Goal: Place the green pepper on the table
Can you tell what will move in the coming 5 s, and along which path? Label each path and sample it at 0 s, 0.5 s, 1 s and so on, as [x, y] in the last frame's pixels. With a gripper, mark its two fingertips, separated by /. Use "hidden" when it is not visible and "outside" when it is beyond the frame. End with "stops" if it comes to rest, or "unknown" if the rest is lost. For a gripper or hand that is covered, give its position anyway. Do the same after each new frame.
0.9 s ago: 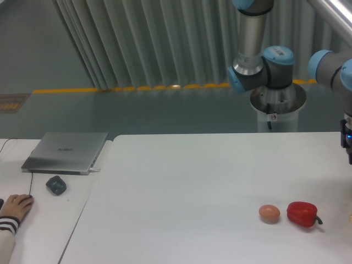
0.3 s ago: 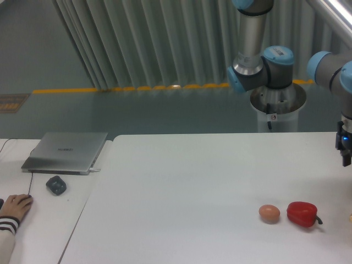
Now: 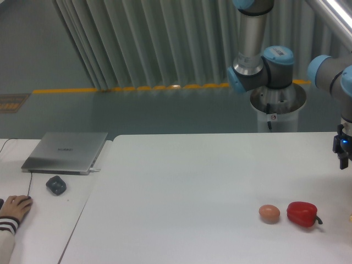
gripper: outside/[345, 168] outside outside outside outside outside outside outside outside outside outside

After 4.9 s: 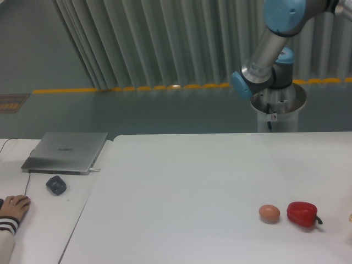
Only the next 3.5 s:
green pepper: hidden hidden [332, 175] [313, 176] [302, 179] stops
gripper: outside outside [349, 179]/[334, 168] [318, 180]/[307, 169] [309, 183]/[296, 169] [310, 188]/[293, 169] [314, 188]/[293, 167] [321, 192]/[298, 172]

